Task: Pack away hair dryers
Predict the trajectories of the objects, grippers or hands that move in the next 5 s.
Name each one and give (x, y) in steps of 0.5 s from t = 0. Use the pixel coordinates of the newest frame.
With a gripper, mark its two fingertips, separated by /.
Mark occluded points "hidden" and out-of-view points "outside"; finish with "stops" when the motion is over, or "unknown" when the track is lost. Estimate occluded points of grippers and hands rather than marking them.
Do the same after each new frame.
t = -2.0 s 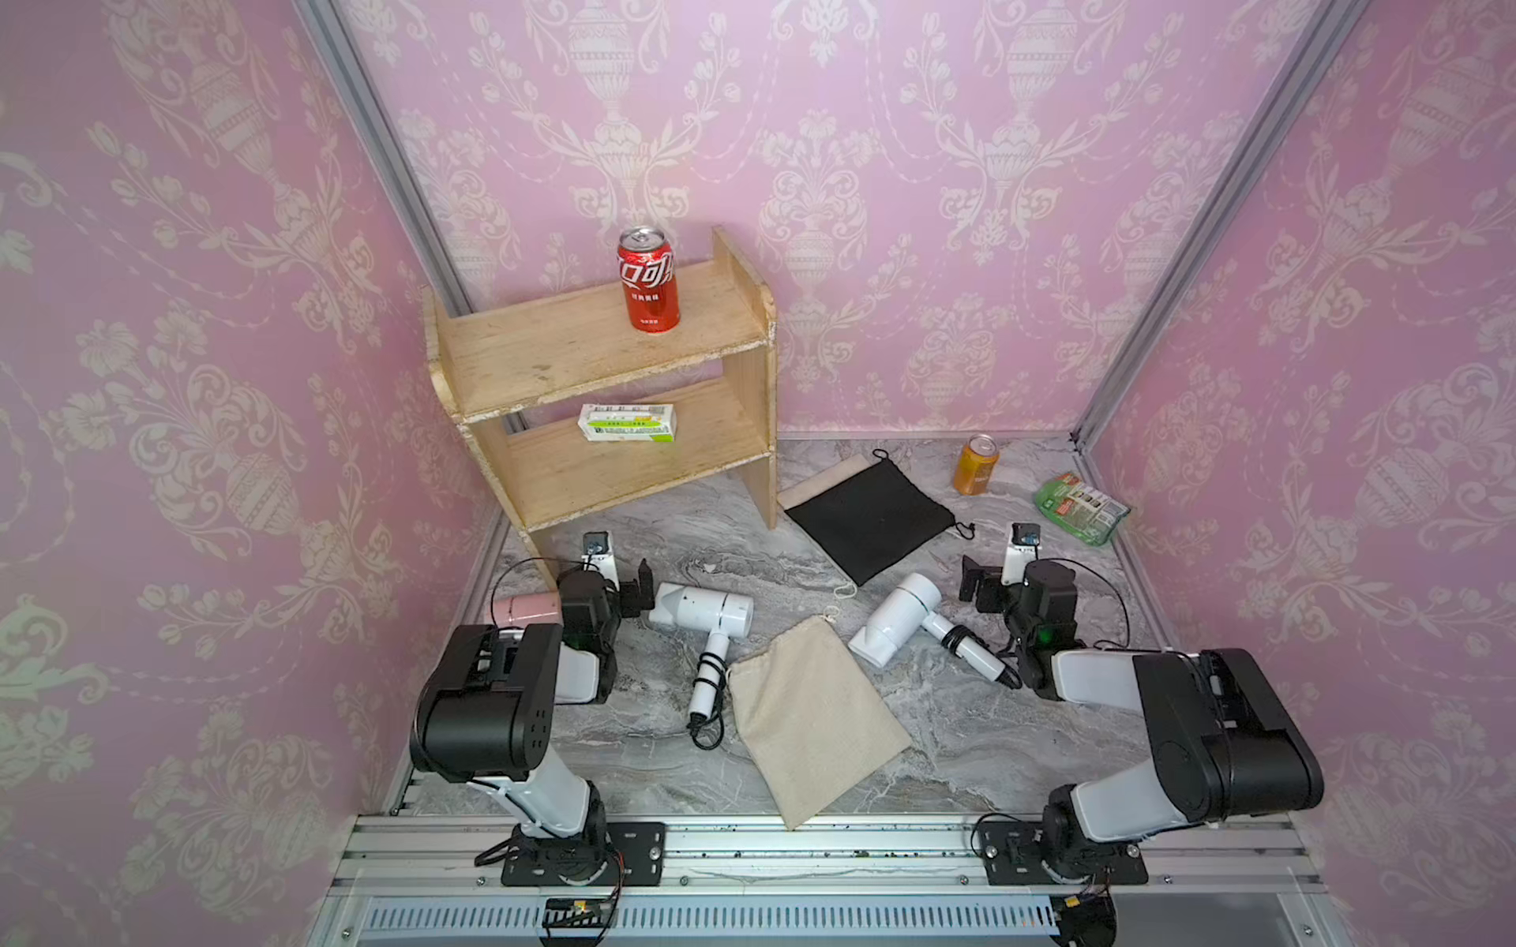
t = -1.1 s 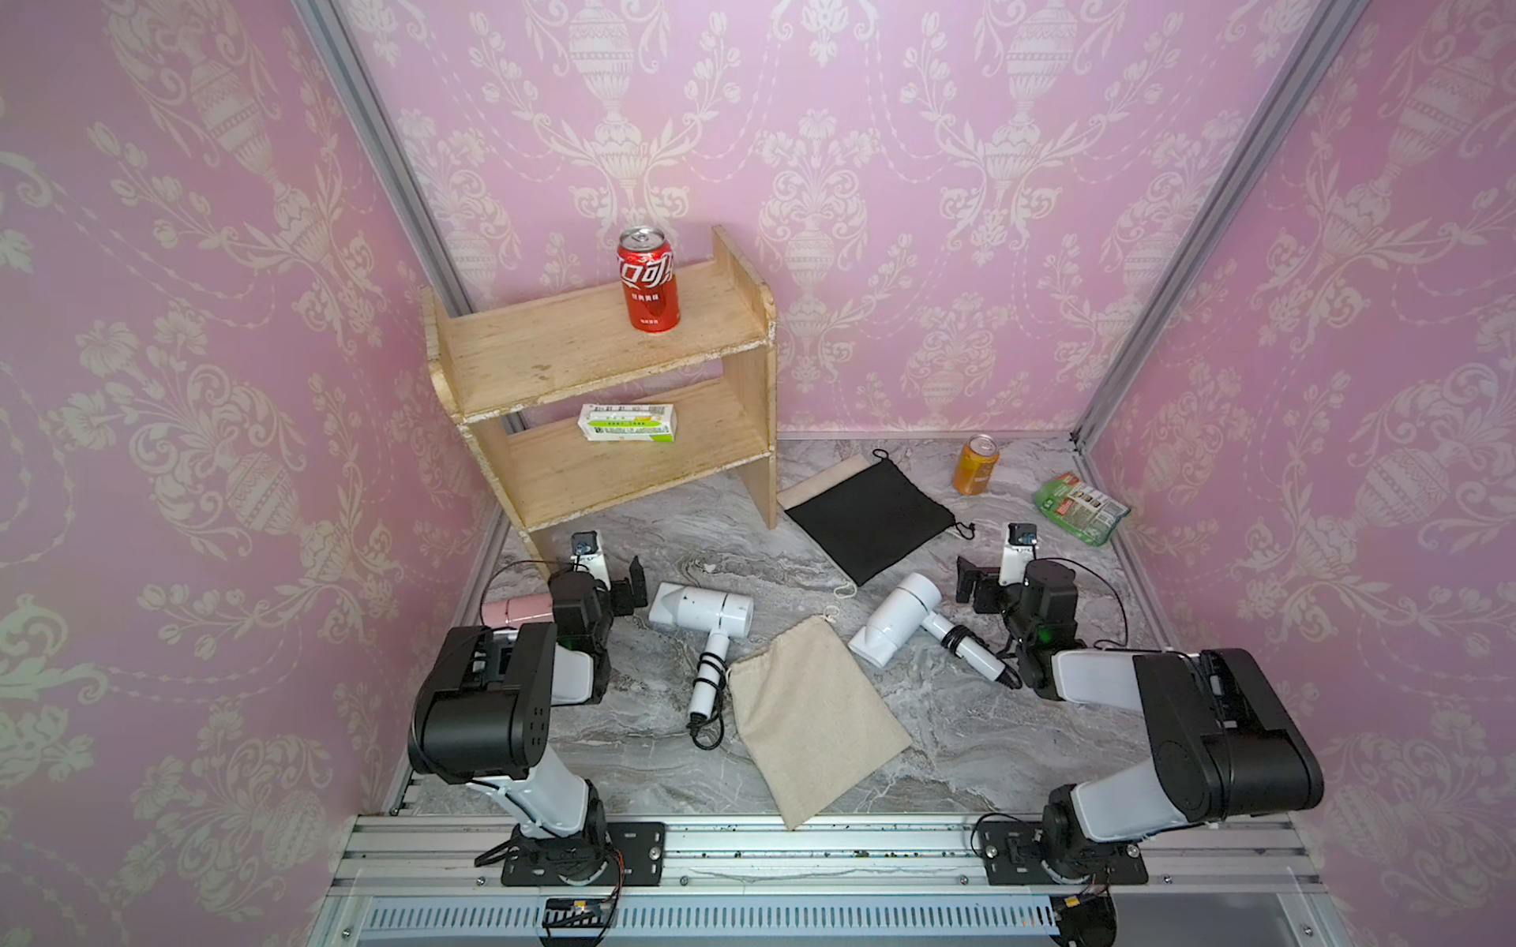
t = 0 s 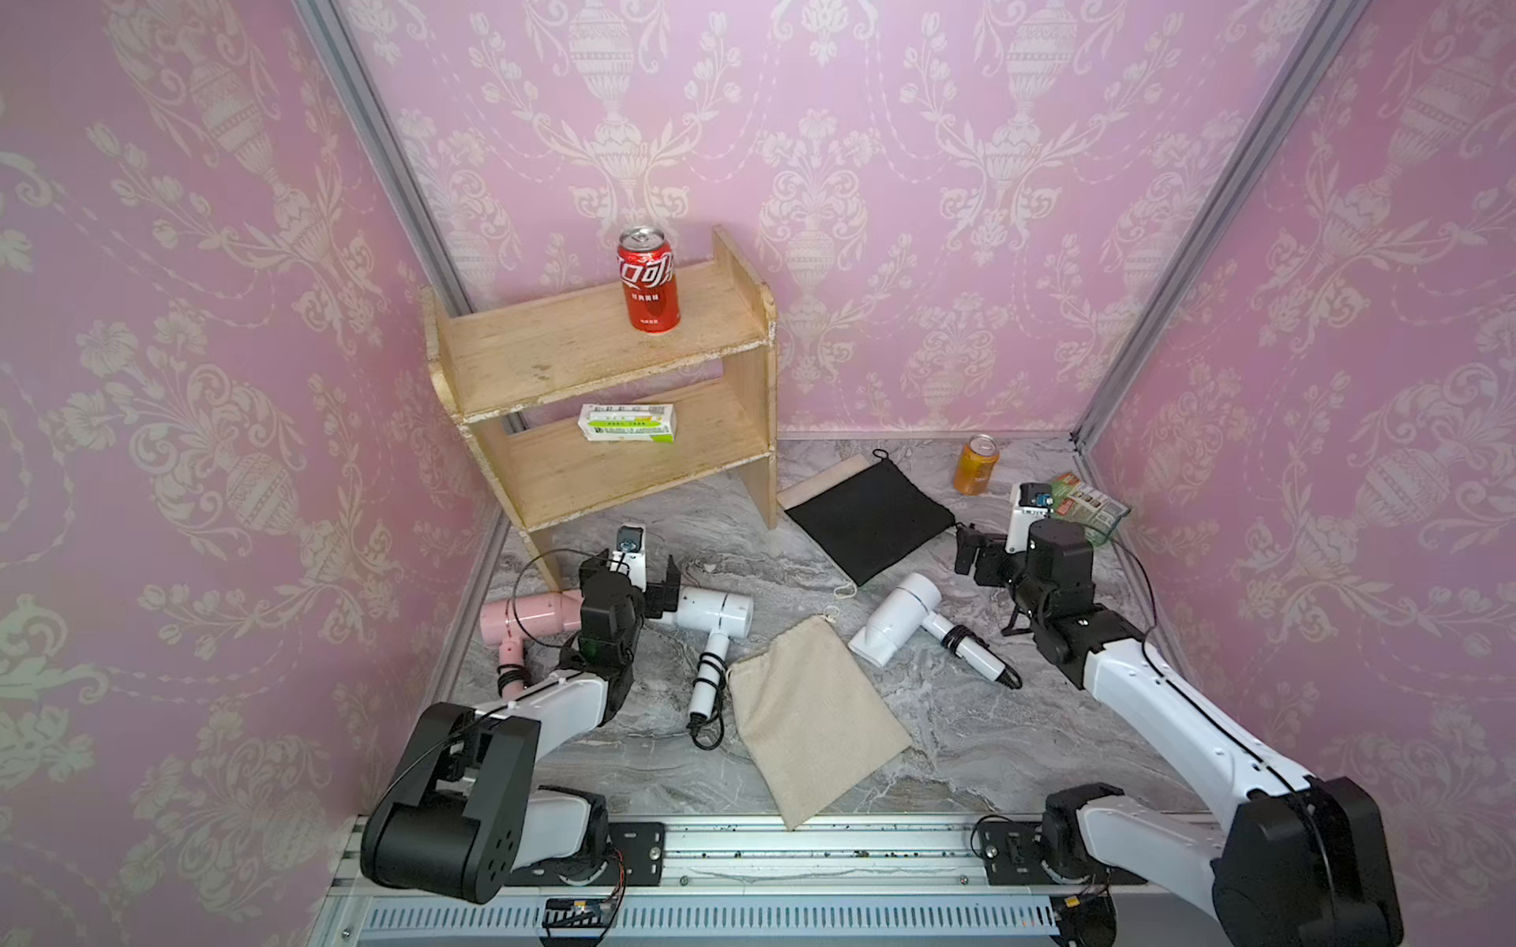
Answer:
wooden shelf: (616, 398) (616, 398) (616, 398) (616, 398) (616, 398) (616, 398) (618, 394) (621, 388) (632, 376) (642, 365) (644, 362)
red cola can: (649, 279) (649, 279) (649, 279) (649, 279) (649, 279) (649, 279) (652, 276) (656, 272) (668, 263) (682, 253) (685, 251)
white and green box: (625, 424) (625, 424) (625, 424) (625, 424) (625, 424) (625, 424) (630, 419) (635, 412) (648, 400) (663, 386) (666, 384)
robot's left gripper: (611, 552)/(671, 559) (600, 536)/(670, 539) (499, 609)/(539, 559) (532, 631)/(527, 584) (527, 607)/(519, 563) (523, 583)/(515, 541) (516, 575)/(508, 534) (515, 556)/(508, 515) (517, 527)/(512, 488) (526, 485)/(525, 447) (541, 496)/(566, 457)
robot's right gripper: (959, 530)/(1020, 534) (901, 534)/(957, 530) (808, 510)/(856, 506) (808, 497)/(854, 495) (817, 492)/(862, 491) (820, 494)/(866, 494) (820, 494)/(866, 494) (821, 496)/(867, 495) (822, 499)/(868, 499) (828, 509)/(875, 508) (889, 555)/(946, 553)

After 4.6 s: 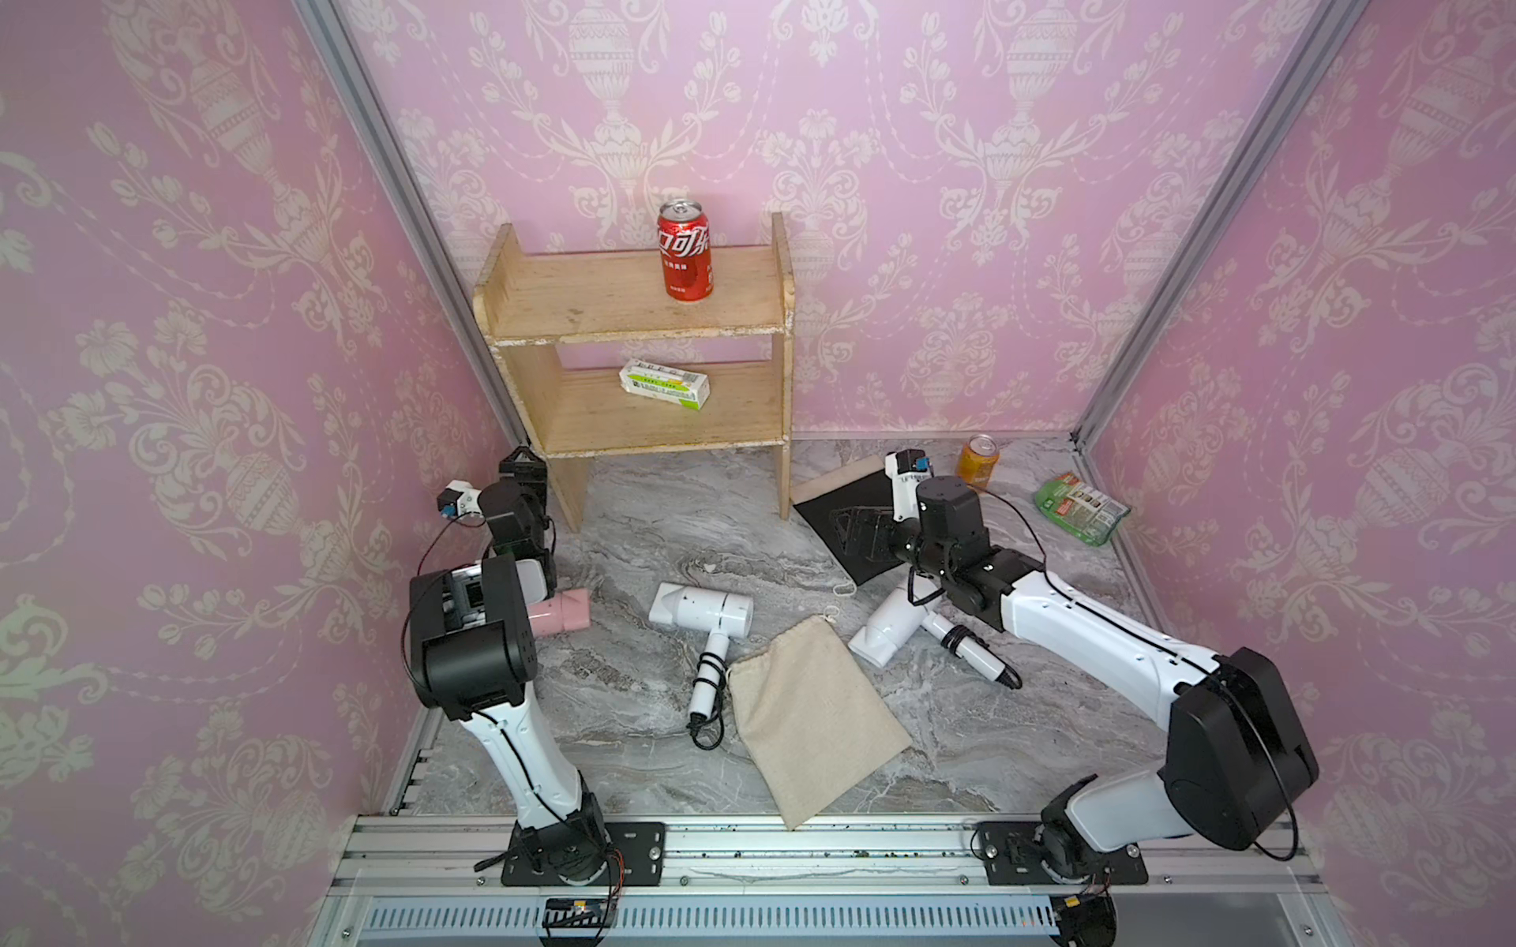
white hair dryer: (919, 627) (919, 627) (919, 627) (913, 626) (902, 622) (898, 620) (898, 620) (898, 620) (898, 619) (898, 609) (878, 580)
robot's left gripper: (525, 485)/(525, 448) (567, 489)/(600, 453) (638, 501)/(693, 490) (643, 501)/(700, 495) (645, 502)/(701, 496) (678, 503)/(732, 500) (724, 490)/(778, 492) (737, 477)/(790, 480) stops
robot's right gripper: (833, 514)/(881, 513) (903, 567)/(963, 565) (927, 613)/(987, 609) (910, 640)/(963, 634) (873, 628)/(920, 621) (898, 642)/(950, 637) (897, 650)/(946, 648) (895, 658)/(940, 659) (899, 667)/(933, 665) (909, 650)/(935, 648) (902, 625)/(926, 620)

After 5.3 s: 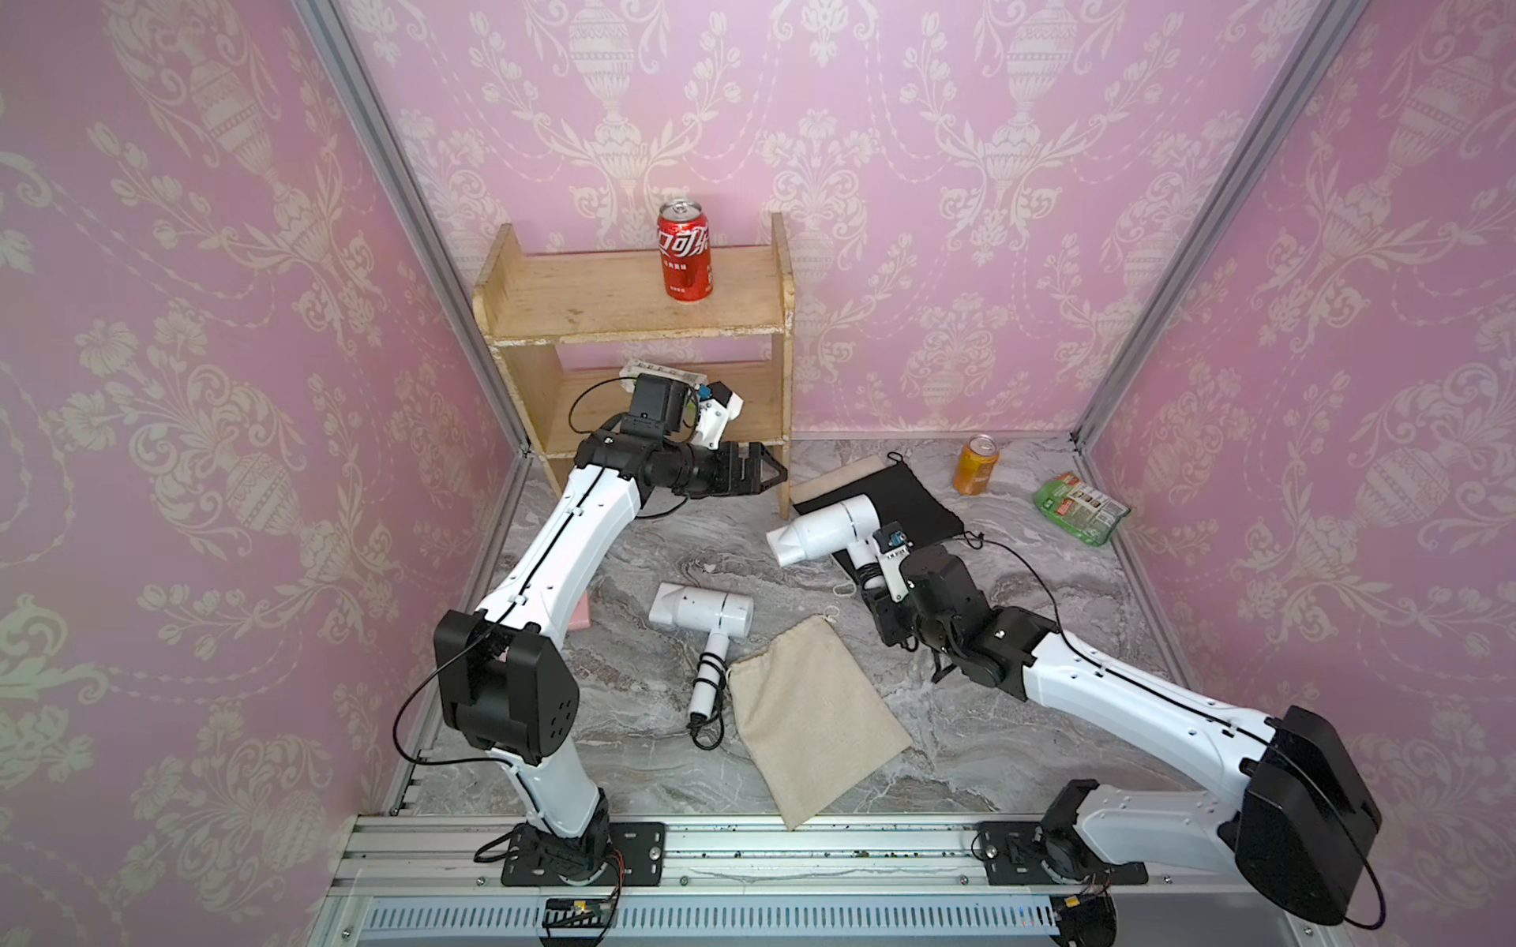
white hair dryer: (848, 554) (785, 529) (766, 522) (763, 517) (765, 512) (765, 509) (765, 498) (765, 497) (765, 500) (775, 478) (779, 490)
robot's left gripper: (741, 480)/(785, 476) (752, 489)/(791, 489) (762, 485)/(791, 487) (765, 479)/(789, 482) (769, 475)/(792, 478) (771, 474)/(794, 477) (773, 461)/(790, 465) (772, 465)/(791, 467) (771, 469)/(791, 475) (774, 443)/(802, 452) (774, 447)/(804, 455)
robot's right gripper: (863, 593)/(886, 582) (815, 561)/(834, 543) (804, 554)/(822, 533) (805, 550)/(822, 529) (809, 544)/(826, 522) (811, 538)/(828, 515) (813, 518)/(830, 494) (812, 515)/(827, 491) (811, 518)/(827, 495) (798, 492)/(820, 480) (784, 494)/(808, 492)

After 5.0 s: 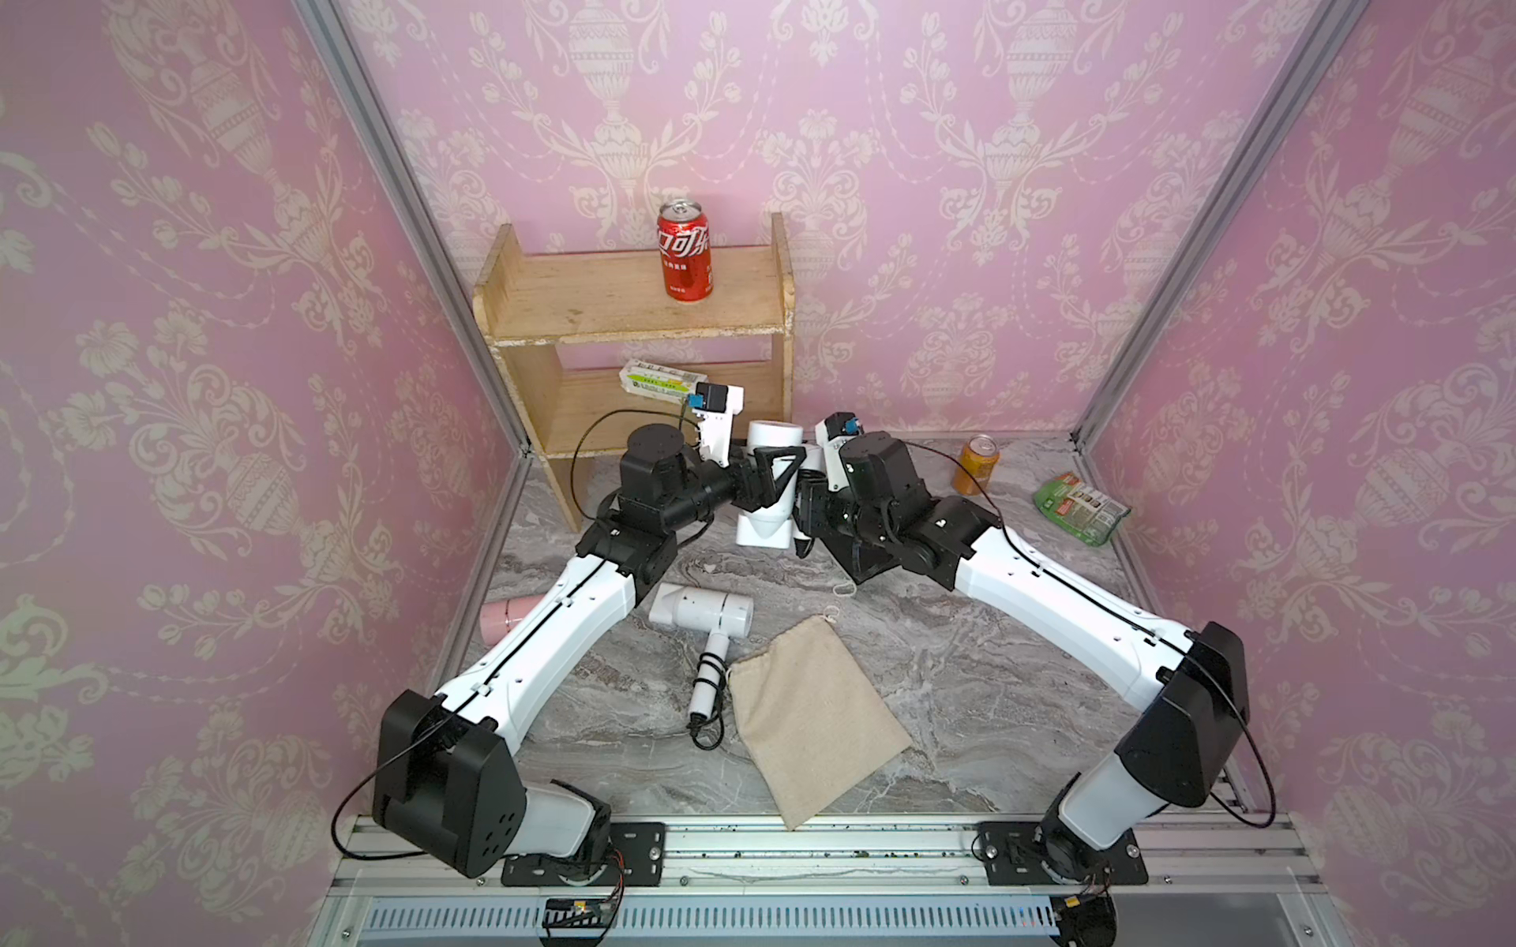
white hair dryer: (779, 490) (777, 514) (785, 510) (792, 505) (798, 498) (809, 482) (816, 474) (815, 468) (826, 489) (865, 519) (921, 531)
robot's left gripper: (774, 447)/(804, 455) (772, 473)/(804, 477) (776, 478)/(807, 480) (790, 464)/(817, 463) (790, 463)/(818, 462) (804, 443)/(824, 438) (813, 434)/(830, 430) (811, 430)/(827, 426) (791, 449)/(823, 445) (741, 498)/(785, 499) (771, 595)/(809, 613)
robot's right gripper: (784, 494)/(808, 492) (811, 487)/(850, 484) (860, 508)/(896, 511) (823, 522)/(855, 527) (842, 521)/(880, 526) (852, 493)/(882, 487) (835, 487)/(858, 481) (830, 474)/(841, 471) (835, 483)/(850, 481) (877, 509)/(897, 512) (935, 525)/(957, 532)

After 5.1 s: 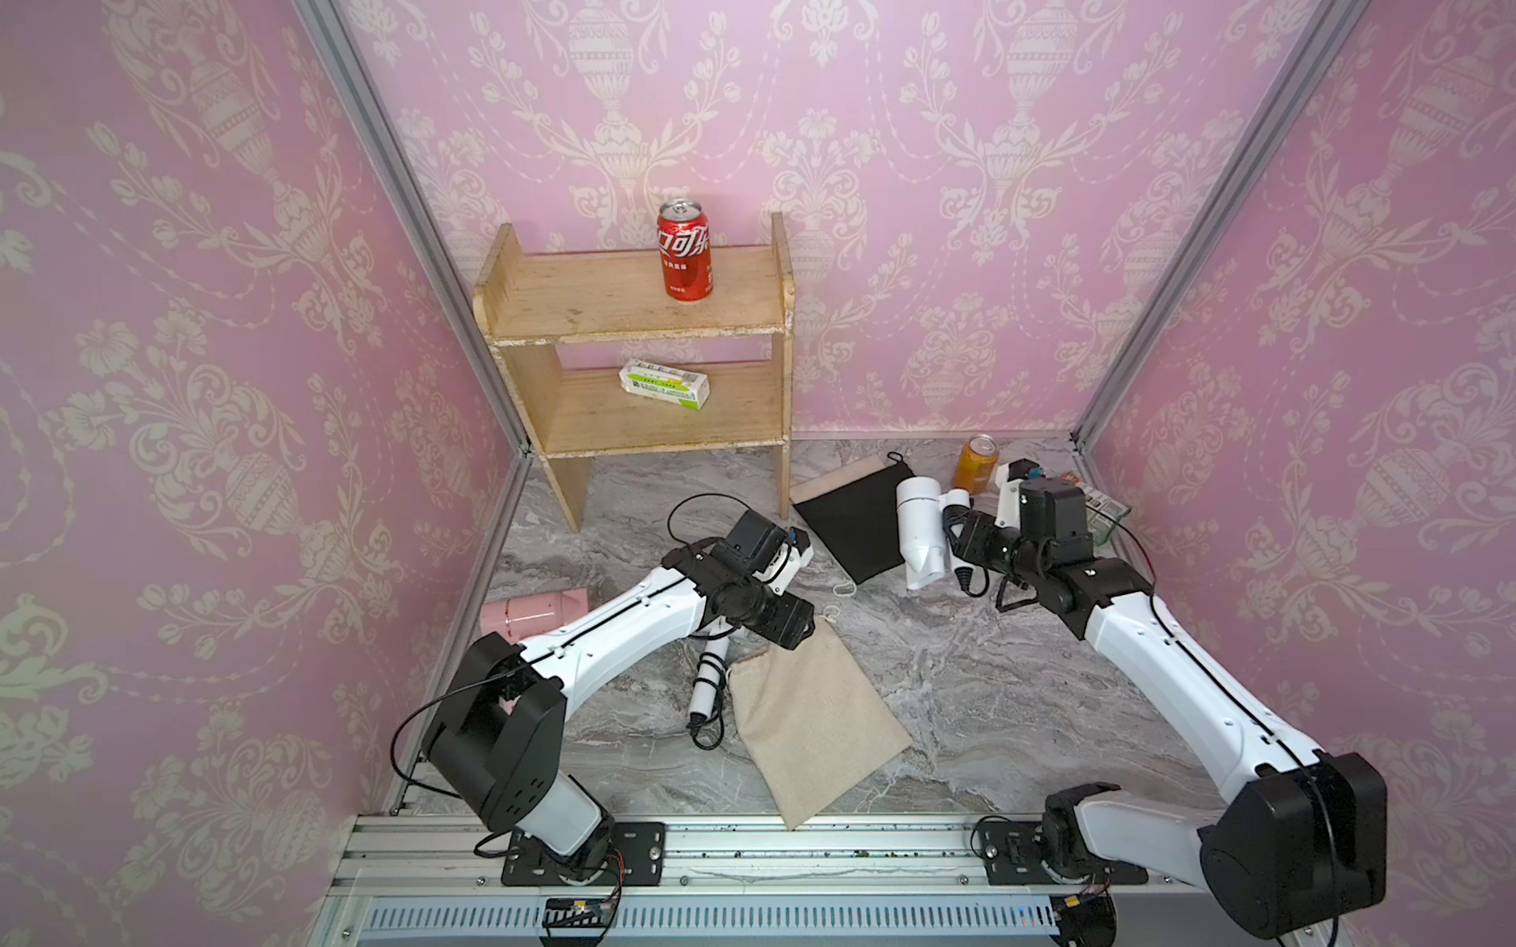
white hair dryer: (933, 533) (937, 535) (941, 536) (950, 530) (962, 509) (968, 510) (987, 514) (996, 520) stops
beige drawstring bag: (815, 717) (815, 717) (815, 717) (815, 699) (808, 612) (787, 564) (826, 591) (839, 611) stops
robot's left gripper: (773, 611)/(810, 630) (765, 648)/(799, 671) (767, 651)/(790, 667) (786, 651)/(787, 652) (775, 508)/(776, 509) (814, 567)/(814, 568) (880, 598)/(881, 599) (896, 607)/(921, 648) (898, 609)/(925, 652) (858, 645)/(880, 676) (857, 652)/(862, 658)
robot's right gripper: (945, 524)/(967, 531) (952, 527)/(974, 535) (953, 530)/(975, 537) (964, 520)/(986, 527) (975, 493)/(998, 501) (980, 502)/(1003, 510) (1000, 504)/(1025, 513) (1010, 511)/(1036, 521) stops

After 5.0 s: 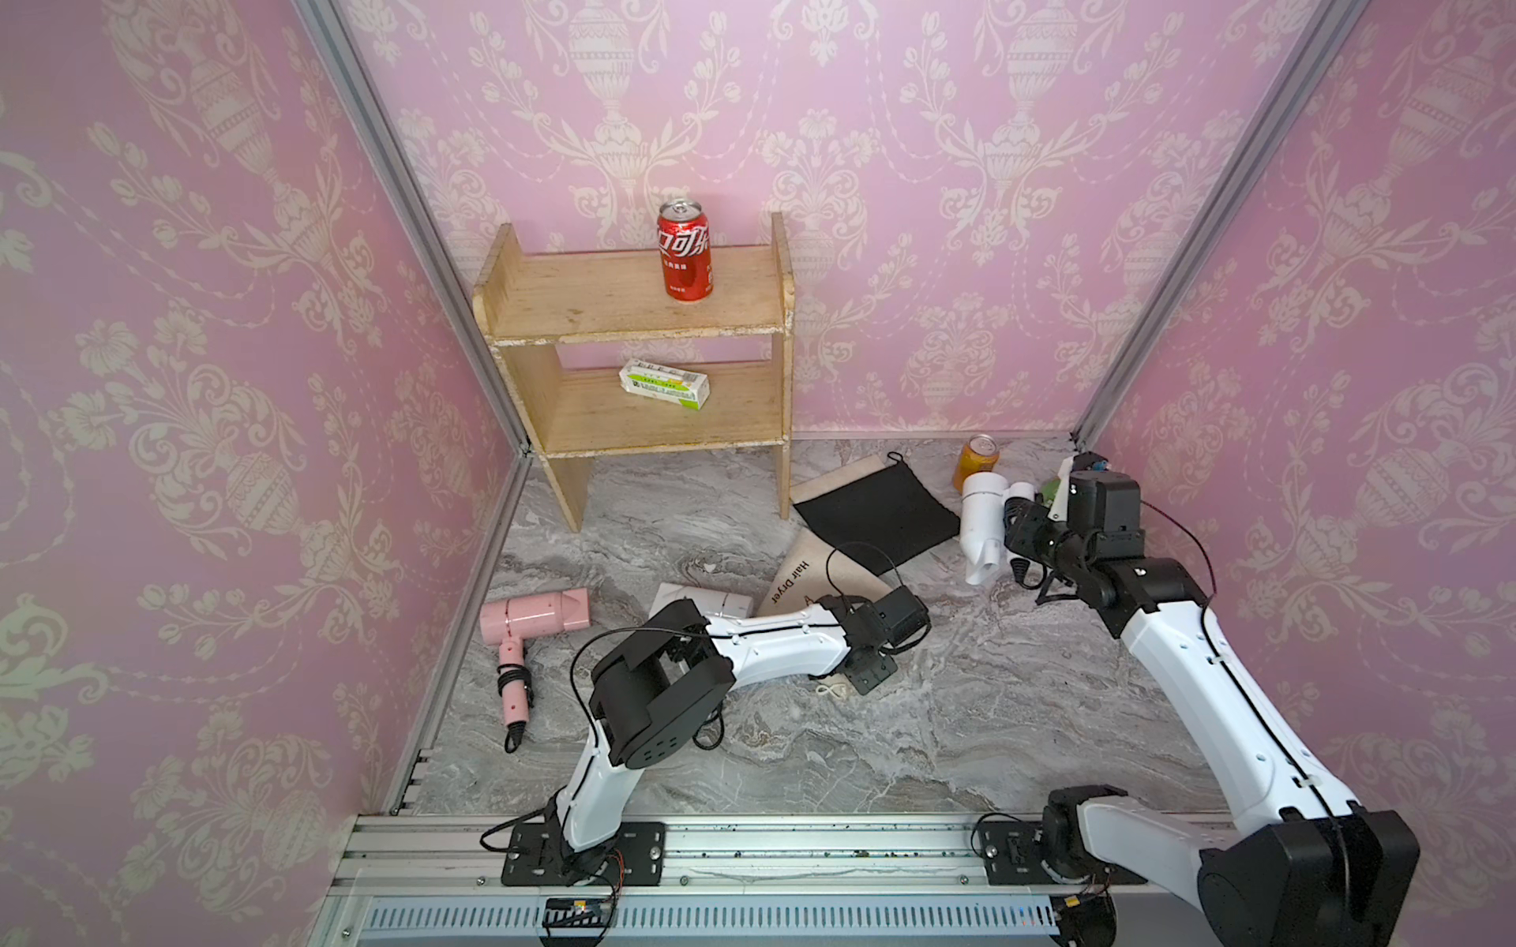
white hair dryer: (995, 528) (971, 546) (948, 563) (927, 585) (909, 608) (897, 621) (893, 615) (889, 609) (888, 601) (892, 587) (896, 574)
beige drawstring bag: (829, 608) (824, 600) (819, 591) (820, 586) (824, 584) (828, 580) (836, 579) (842, 577) (845, 572) (850, 565) (855, 557)
robot's left gripper: (857, 652)/(862, 658) (854, 635)/(855, 636) (826, 565)/(827, 565) (824, 560)/(825, 561) (833, 557)/(834, 558) (851, 543)/(852, 544) (863, 543)/(864, 543) (866, 545)/(866, 545) (875, 533)/(875, 533) (868, 545)/(869, 545) (866, 556)/(867, 556)
robot's right gripper: (1008, 515)/(1032, 525) (1004, 517)/(1029, 527) (985, 524)/(1008, 531) (928, 586)/(950, 587) (906, 602)/(927, 601) (891, 600)/(912, 599) (887, 601)/(907, 599) (886, 585)/(906, 583) (876, 581)/(895, 580) (891, 562)/(910, 563) (900, 547)/(918, 552)

